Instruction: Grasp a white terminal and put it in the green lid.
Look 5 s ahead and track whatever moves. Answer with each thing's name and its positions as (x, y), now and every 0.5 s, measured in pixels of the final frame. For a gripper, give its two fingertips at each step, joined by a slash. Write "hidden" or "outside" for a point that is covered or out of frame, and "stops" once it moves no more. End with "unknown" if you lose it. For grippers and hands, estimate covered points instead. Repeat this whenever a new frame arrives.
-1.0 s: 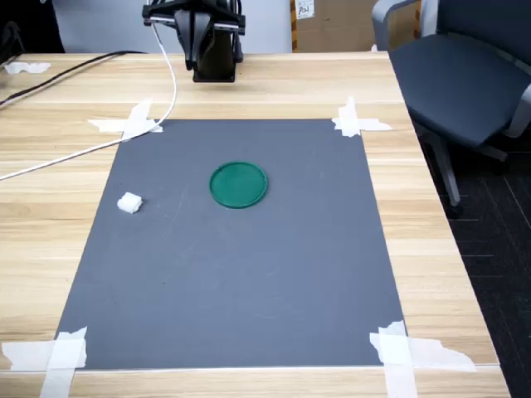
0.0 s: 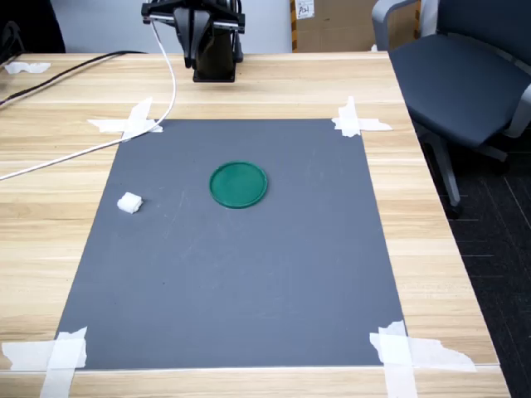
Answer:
white terminal block: (129, 202) (129, 202) (129, 202) (129, 202) (129, 202) (129, 202) (129, 202) (129, 202) hidden hidden (141, 168)
gripper: (194, 67)/(194, 67) (187, 71)/(187, 71) (173, 117)/(173, 117) (172, 141)/(172, 141) (165, 140)/(156, 143) (160, 149)/(114, 173) (153, 166)/(108, 196) (145, 179)/(106, 212) (148, 189)/(113, 218) (141, 196)/(125, 209) (151, 163)/(135, 176)

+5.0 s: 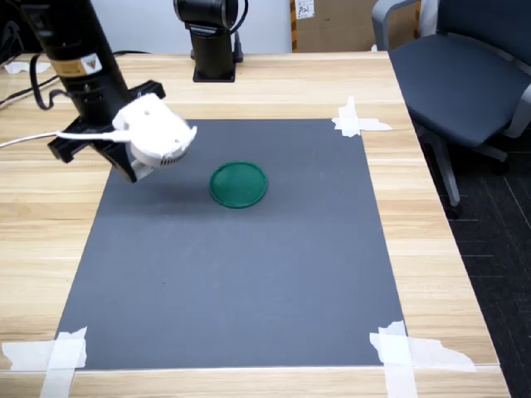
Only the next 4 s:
white terminal block: (141, 168) (197, 145) (222, 155) (233, 168) (235, 182) stops
gripper: (151, 163)/(135, 176) (200, 142)/(186, 156) (235, 151)/(226, 164) (236, 162)/(228, 175) (241, 159)/(223, 188) (256, 109)/(239, 112) outside (197, 5)/(197, 5) (196, 50)/(196, 50)

